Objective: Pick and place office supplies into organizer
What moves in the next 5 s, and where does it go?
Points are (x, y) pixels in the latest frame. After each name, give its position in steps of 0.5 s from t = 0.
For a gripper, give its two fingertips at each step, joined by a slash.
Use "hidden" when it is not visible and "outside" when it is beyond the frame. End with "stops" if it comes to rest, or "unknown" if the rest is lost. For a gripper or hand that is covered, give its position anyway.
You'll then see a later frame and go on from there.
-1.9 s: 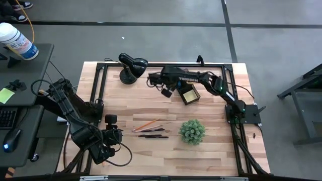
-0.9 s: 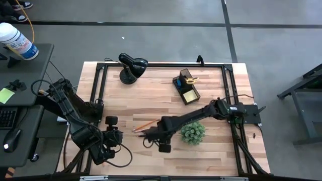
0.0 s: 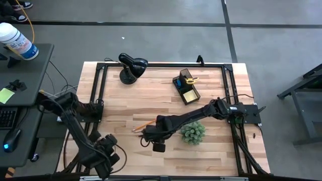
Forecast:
robot's left gripper: (108, 144)/(110, 147) (105, 144)/(107, 147) (107, 159)/(110, 161) (115, 169)/(117, 171) (106, 147)/(108, 149) (109, 129)/(109, 132) (103, 132)/(101, 135) (101, 140)/(97, 141) (99, 136)/(96, 136) (106, 138)/(103, 138) (107, 138)/(103, 139)
robot's right gripper: (157, 138)/(157, 134) (160, 139)/(160, 135) (161, 140)/(160, 136) (160, 137)/(158, 133) (157, 135)/(156, 131) (155, 134)/(154, 130) (150, 133)/(150, 129) (147, 133)/(148, 129) (145, 133)/(146, 129) stops

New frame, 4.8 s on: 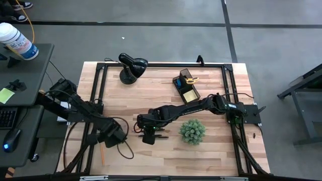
robot's left gripper: (105, 139)/(102, 141) (109, 140)/(105, 142) (107, 152)/(103, 152) (103, 159)/(100, 160) (108, 162)/(104, 163) (109, 162)/(106, 163) (105, 167)/(101, 168) (106, 168)/(103, 169) (106, 167)/(103, 168) (105, 171)/(102, 172) (105, 168)/(101, 169)

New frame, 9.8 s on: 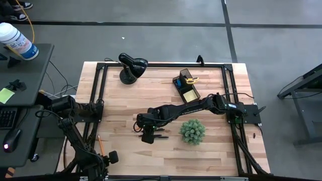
orange pencil: (102, 150) (102, 148) (103, 147) (112, 139) (116, 132) (118, 127) (120, 123) (121, 122) stops
robot's left gripper: (104, 165)/(104, 165) (104, 164)/(104, 164) (104, 162)/(104, 162) (114, 154)/(114, 154) (120, 142)/(119, 142) (123, 138)/(123, 138) (124, 138)/(124, 138) (125, 137)/(125, 137) (126, 137)/(126, 137) stops
robot's right gripper: (144, 132)/(144, 128) (143, 131)/(144, 127) (143, 131)/(144, 127) (143, 129)/(144, 125) (133, 130)/(134, 126) (124, 121)/(125, 117) (117, 114)/(119, 109) (116, 114)/(118, 109) (116, 113)/(117, 110) stops

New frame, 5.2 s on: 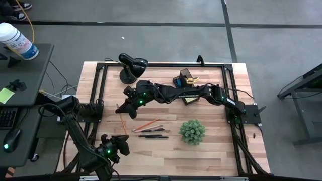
orange pencil: (122, 121) (140, 101) (157, 81) (173, 67) (178, 58) (185, 66) (187, 73) (186, 74) (184, 73) stops
robot's left gripper: (128, 136)/(127, 135) (128, 138)/(126, 138) (131, 139)/(129, 141) (136, 127)/(135, 129) (135, 120)/(136, 122) (135, 100)/(136, 103) (146, 91)/(147, 94) (150, 89)/(152, 92) (146, 76)/(147, 79) (141, 75)/(143, 78) (136, 88)/(137, 92)
robot's right gripper: (116, 111)/(116, 111) (117, 100)/(117, 99) (141, 69)/(141, 69) (165, 58)/(165, 58) (173, 47)/(173, 47) (179, 52)/(179, 51) (182, 59)/(183, 59) (185, 62)/(186, 62) (183, 63)/(187, 61) (171, 61)/(174, 58) (165, 92)/(165, 88)

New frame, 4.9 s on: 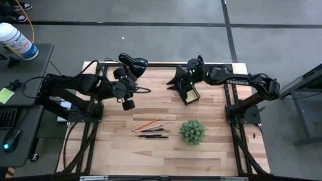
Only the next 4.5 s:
robot's left gripper: (138, 85)/(139, 88) (133, 89)/(133, 92) (134, 91)/(135, 94) (133, 91)/(134, 94) (134, 90)/(135, 93) stops
robot's right gripper: (166, 88)/(166, 84) (162, 107)/(161, 104) (158, 113)/(156, 109) (159, 114)/(157, 111) (158, 119)/(156, 116) (159, 120)/(157, 117) (158, 121)/(157, 118) (158, 122)/(157, 120) (159, 123)/(159, 123) (157, 118)/(157, 118)

